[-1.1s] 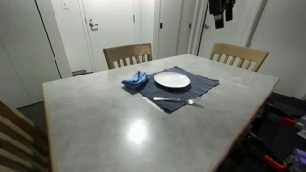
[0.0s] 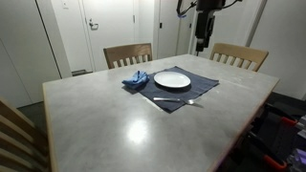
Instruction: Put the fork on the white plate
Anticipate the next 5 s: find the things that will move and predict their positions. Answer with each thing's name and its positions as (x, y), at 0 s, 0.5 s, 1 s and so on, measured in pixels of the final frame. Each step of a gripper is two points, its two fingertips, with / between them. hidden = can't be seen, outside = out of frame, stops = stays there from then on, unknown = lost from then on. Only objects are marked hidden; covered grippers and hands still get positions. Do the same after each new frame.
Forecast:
gripper: (204, 47)/(200, 51) (204, 49)/(200, 53) (195, 50)/(193, 57) (184, 67)/(186, 77) (181, 86)/(184, 98) (182, 96)/(185, 108) (181, 95)/(183, 106) (172, 95)/(178, 105) (172, 96)/(179, 107) (172, 97)/(180, 107) (176, 99)/(184, 109)

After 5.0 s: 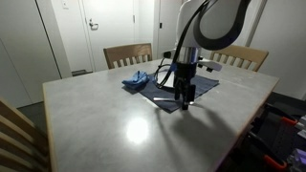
silver fork: (178, 101) (180, 102) (180, 102) (180, 102) (180, 101) (182, 100) (183, 98) (181, 91) (174, 82) (169, 79) (167, 80)
gripper: (176, 99)/(184, 109) (178, 100)/(182, 106) (180, 96)/(188, 106) (182, 100)/(186, 106) (183, 102)/(184, 103) (184, 102)/(185, 103) (185, 99)/(186, 100) (186, 93)/(186, 93) (180, 83)/(180, 84) (173, 79)/(174, 80) (167, 80)/(168, 80)

